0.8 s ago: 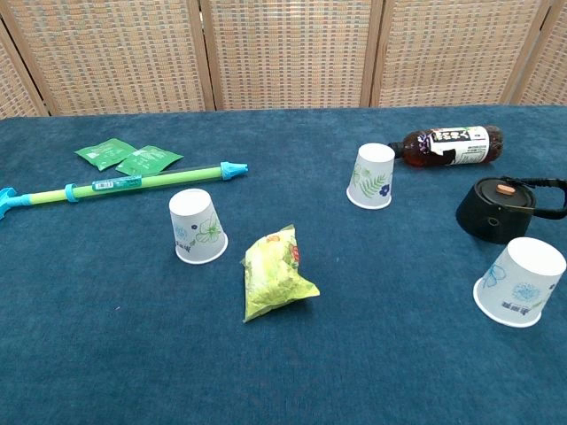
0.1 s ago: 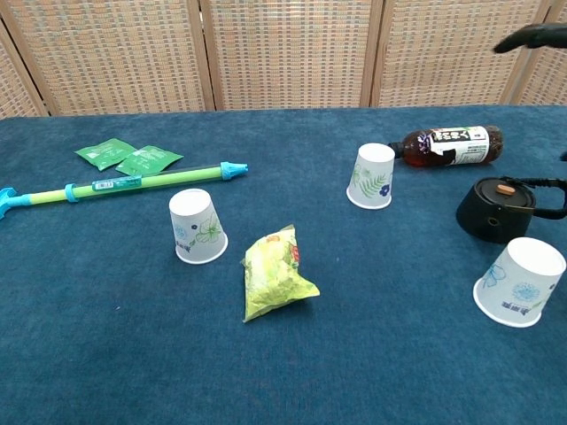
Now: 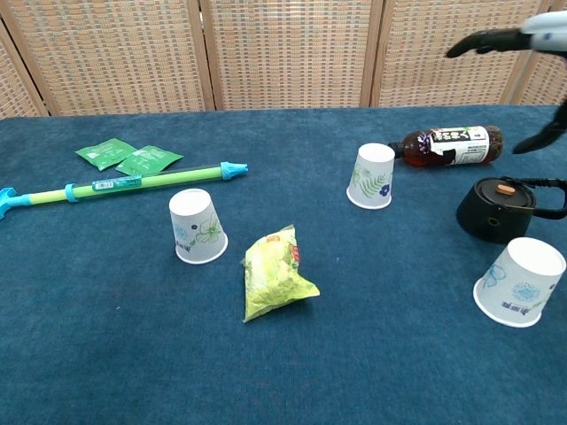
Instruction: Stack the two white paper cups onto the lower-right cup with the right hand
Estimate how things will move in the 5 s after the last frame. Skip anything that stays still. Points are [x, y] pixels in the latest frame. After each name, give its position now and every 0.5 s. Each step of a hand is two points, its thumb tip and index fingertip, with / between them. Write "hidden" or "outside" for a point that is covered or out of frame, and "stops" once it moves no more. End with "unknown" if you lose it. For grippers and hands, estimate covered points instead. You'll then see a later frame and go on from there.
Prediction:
white paper cup with green fern print: [371, 176] [371, 176] [369, 175] [367, 169] [385, 151] [481, 188] [528, 221] [530, 251] [523, 274] stops
five-fingered robot hand: [514, 151]/[447, 56] [396, 174]/[355, 122] [382, 168]/[357, 134] [372, 159]/[357, 138] [400, 139]/[377, 113] [509, 178]/[469, 146] [559, 211]/[518, 179] [565, 220]/[507, 172] [533, 207]/[449, 140] [407, 190]/[325, 130] [265, 208]/[202, 165]

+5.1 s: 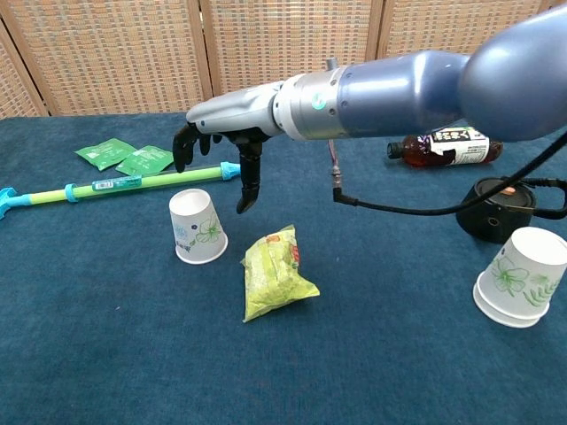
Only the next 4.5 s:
white paper cup with blue and green flowers: [198, 227] [198, 227] [200, 216] [294, 158] [470, 139] [563, 191] [558, 223] [547, 239] [535, 255] [524, 271]
five-fingered robot hand: [239, 212]/[180, 172] [206, 235]/[159, 204] [201, 221]/[179, 196] [301, 164]/[274, 134] [486, 143]/[447, 110] [565, 197]/[555, 160] [565, 226]/[549, 191] outside outside outside

